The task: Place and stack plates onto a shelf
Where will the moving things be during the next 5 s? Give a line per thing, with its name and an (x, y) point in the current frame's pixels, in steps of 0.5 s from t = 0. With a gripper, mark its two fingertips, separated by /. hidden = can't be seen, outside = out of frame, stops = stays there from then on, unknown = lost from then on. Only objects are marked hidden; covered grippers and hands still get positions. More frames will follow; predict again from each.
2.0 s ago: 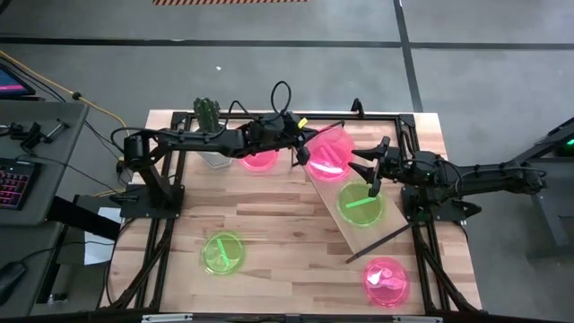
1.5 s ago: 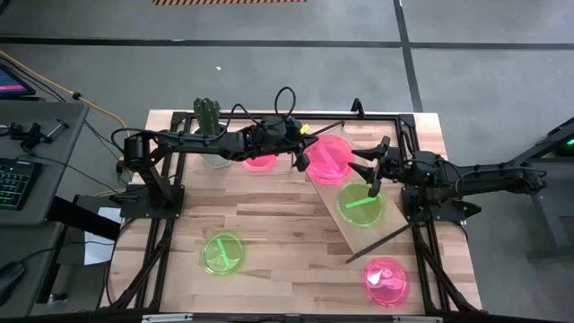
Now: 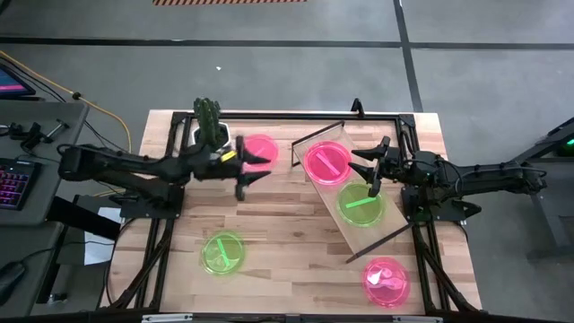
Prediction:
green translucent plate: (223, 253) (223, 253) (223, 253) (223, 253) (224, 254) (223, 254) (231, 258) (250, 248) (300, 188) (340, 189) (357, 191)
robot's left gripper: (271, 161)/(271, 171) (260, 171)/(260, 181) (253, 209)/(251, 217) (243, 238)/(240, 245) (244, 235)/(240, 242) (241, 236)/(237, 243) (240, 237)/(239, 238) (254, 221)/(254, 221) (287, 163)/(287, 163) (332, 163)/(332, 163) (344, 168)/(344, 168)
robot's right gripper: (349, 163)/(351, 152) (349, 162)/(352, 152) (348, 163)/(351, 153) (343, 166)/(346, 157) (339, 170)/(342, 160) (338, 170)/(342, 160) (338, 170)/(342, 161) (339, 172)/(342, 162) (344, 154)/(348, 144) (360, 142)/(364, 131) (362, 140)/(366, 129)

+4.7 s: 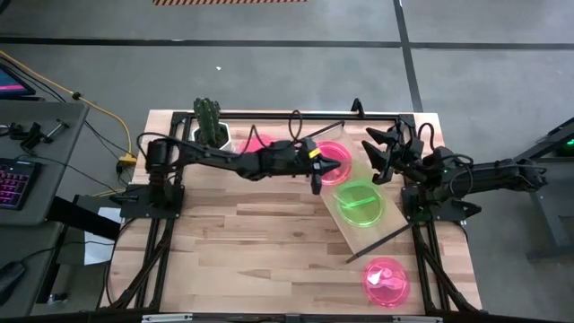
green translucent plate: (356, 189) (358, 192) (361, 196) (361, 198) (361, 201) (361, 204) stops
robot's left gripper: (340, 164)/(340, 164) (345, 172)/(345, 172) (350, 172)/(350, 172) (356, 179)/(356, 179) (353, 180)/(353, 180) (353, 178)/(353, 182) (333, 159)/(333, 167) (280, 164)/(279, 172) (268, 159)/(269, 168) (271, 168)/(272, 176) (272, 163)/(274, 170)
robot's right gripper: (363, 141)/(367, 130) (361, 139)/(366, 128) (362, 138)/(367, 128) (362, 138)/(367, 127) (361, 138)/(366, 128) (362, 137)/(367, 127) (359, 138)/(365, 128) (352, 145)/(357, 135) (352, 145)/(357, 135) (350, 147)/(355, 137) (348, 150)/(354, 140)

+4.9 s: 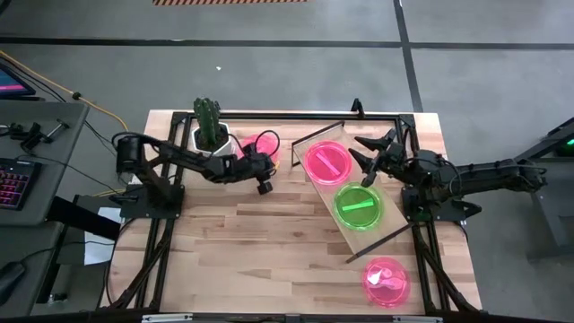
pink translucent plate: (258, 153) (258, 152) (260, 149) (256, 155) (282, 151) (315, 155) (329, 158) stops
robot's left gripper: (271, 163)/(273, 170) (267, 158)/(270, 164) (269, 162)/(269, 163) (261, 170)/(261, 170) (275, 173)/(275, 173) (312, 180)/(312, 180) (324, 181)/(324, 181) (324, 179)/(324, 182) (316, 164)/(315, 173) (286, 180)/(284, 190) (273, 176)/(273, 186)
robot's right gripper: (349, 149)/(354, 139) (348, 150)/(353, 140) (348, 150)/(353, 140) (348, 150)/(353, 140) (349, 148)/(354, 138) (358, 138)/(363, 128) (357, 138)/(363, 129) stops

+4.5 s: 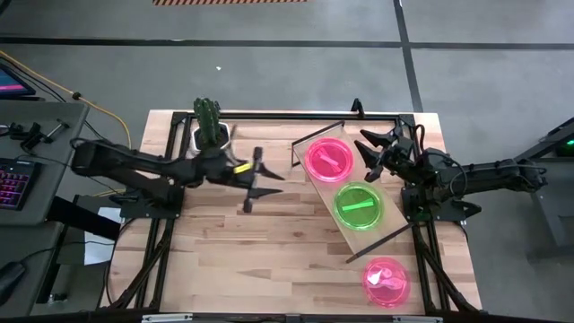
robot's left gripper: (286, 180)/(284, 190) (273, 176)/(273, 186) stops
robot's right gripper: (355, 141)/(360, 131) (355, 141)/(360, 132) (355, 141)/(360, 132) (355, 141)/(360, 132) (354, 142)/(359, 133) (354, 142)/(359, 133) (352, 146)/(356, 136) (347, 193)/(344, 181) (343, 265)/(338, 251) outside/(354, 311) (368, 310)/(378, 302)

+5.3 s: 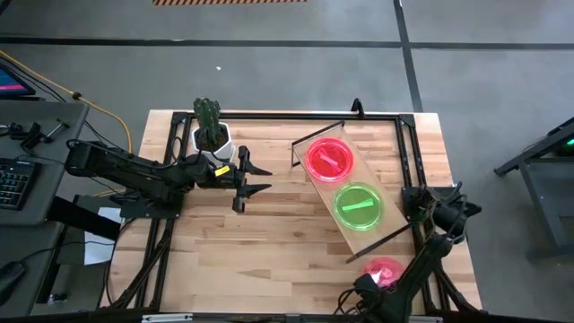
pink translucent plate: (386, 282) (387, 282) (389, 280) (391, 278) (395, 273) (395, 276) (393, 280) (393, 280) (387, 286) (348, 288) (305, 265)
robot's right gripper: (369, 307)/(380, 300) (363, 299)/(373, 293) (371, 291)/(379, 287) (371, 290)/(376, 288) (376, 288)/(380, 286) (385, 286)/(386, 286) (363, 299)/(363, 299) (385, 297)/(385, 297) (389, 295)/(389, 295) (348, 296)/(348, 296) (305, 272)/(305, 272)

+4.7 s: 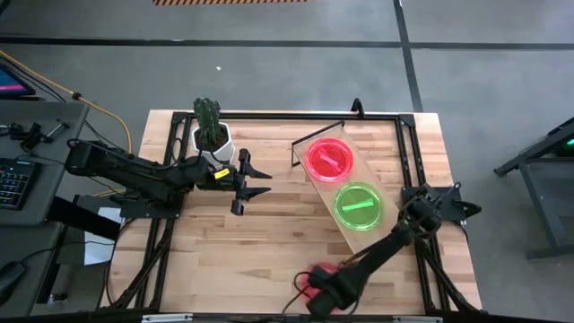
pink translucent plate: (326, 288) (288, 245) (286, 244) (274, 237) (260, 228) (248, 221) stops
robot's left gripper: (273, 178)/(272, 188) (270, 176)/(269, 187) (251, 175)/(249, 185) (250, 175)/(248, 185) (249, 181)/(247, 191) (249, 182)/(247, 192) (248, 190)/(245, 200) (249, 179)/(249, 188) (249, 178)/(249, 188) (249, 182)/(250, 191) (253, 195)/(255, 201)
robot's right gripper: (327, 293)/(327, 293) (292, 250)/(292, 250) (278, 227)/(278, 227) (285, 248)/(285, 248) (252, 227)/(252, 227) (252, 210)/(252, 210) (315, 200)/(315, 200) (349, 198)/(349, 198) (324, 193)/(324, 193) (349, 175)/(349, 175) (344, 183)/(344, 183)

